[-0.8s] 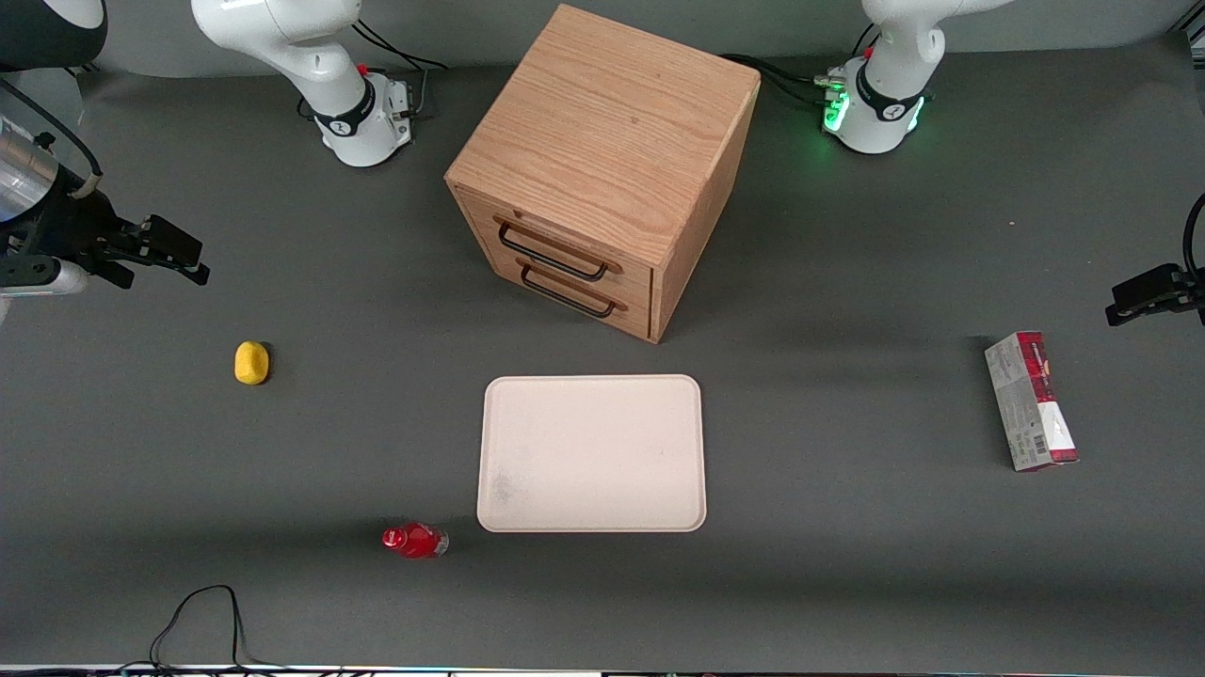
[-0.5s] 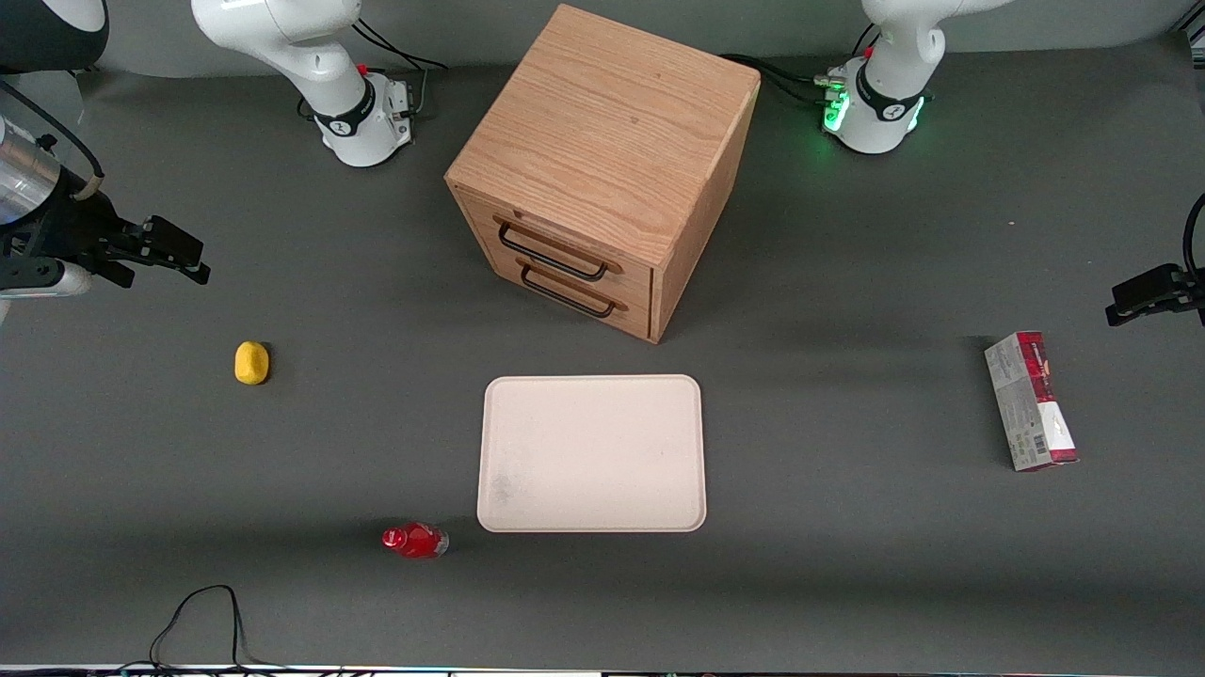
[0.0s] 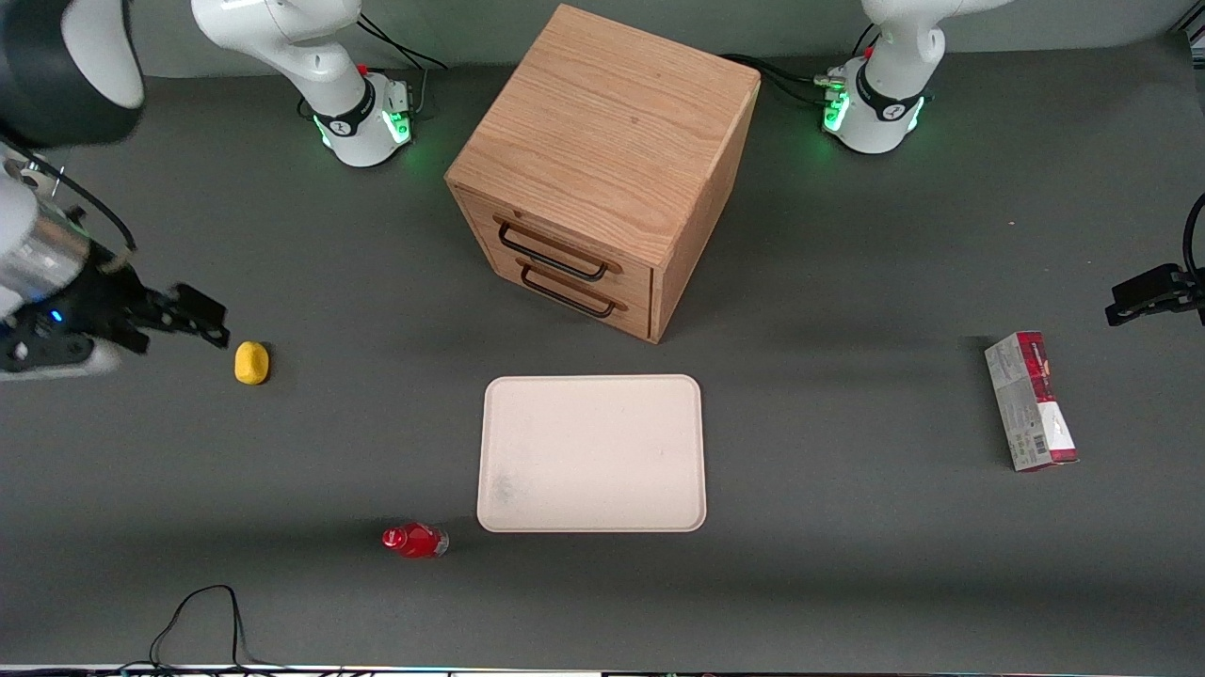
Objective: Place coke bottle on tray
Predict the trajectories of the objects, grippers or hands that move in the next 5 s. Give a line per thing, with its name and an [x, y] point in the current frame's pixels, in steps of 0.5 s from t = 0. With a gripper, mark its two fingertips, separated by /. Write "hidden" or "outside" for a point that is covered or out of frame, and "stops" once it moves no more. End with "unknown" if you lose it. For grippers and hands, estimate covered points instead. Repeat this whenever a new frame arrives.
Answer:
red coke bottle: [416, 542] [416, 542] [416, 542] [416, 542] [416, 542] [416, 542] [411, 531] [353, 480] [432, 466] [484, 465] [498, 478]
gripper: [155, 353]/[228, 347] [284, 485]/[351, 473] [345, 523]/[404, 513] [360, 537]/[416, 527] [371, 541]/[416, 533] [383, 546]/[414, 541] [386, 539]/[406, 535] [321, 485]/[345, 479] [383, 433]/[408, 423] [476, 477]/[496, 467] [483, 481]/[502, 473]

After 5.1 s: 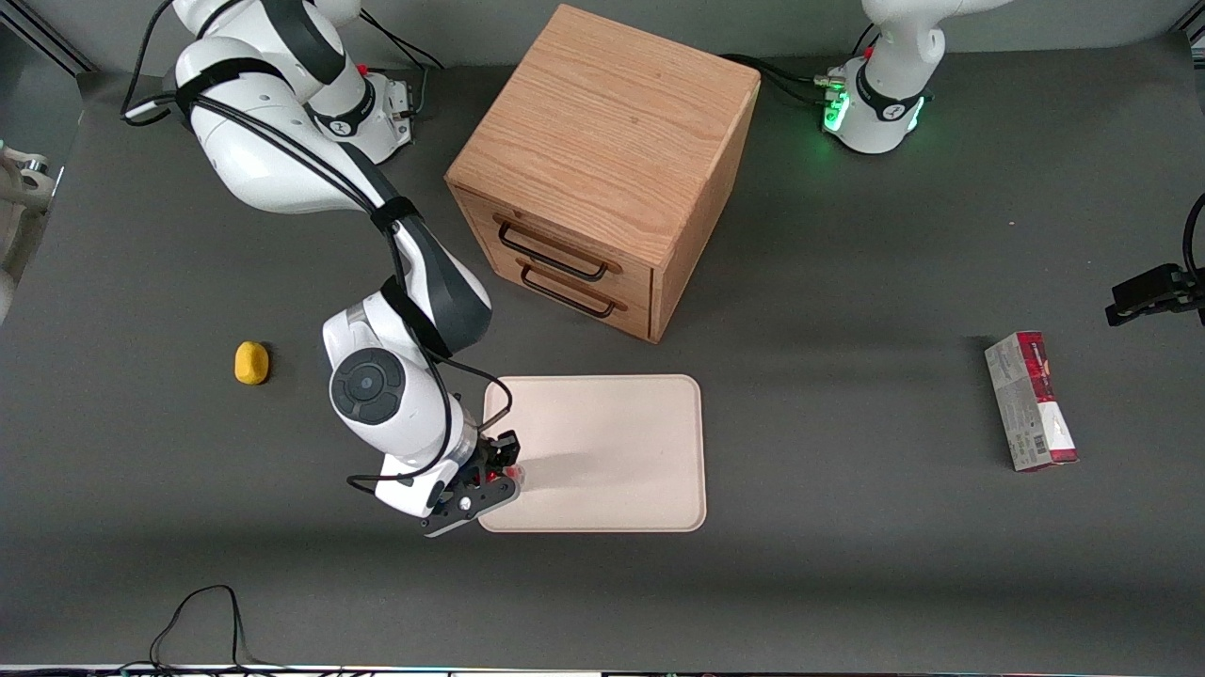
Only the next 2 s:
gripper: [483, 482]/[502, 473] [483, 492]/[503, 483] [458, 503]/[509, 482] [308, 461]/[376, 447] [135, 339]/[207, 333]

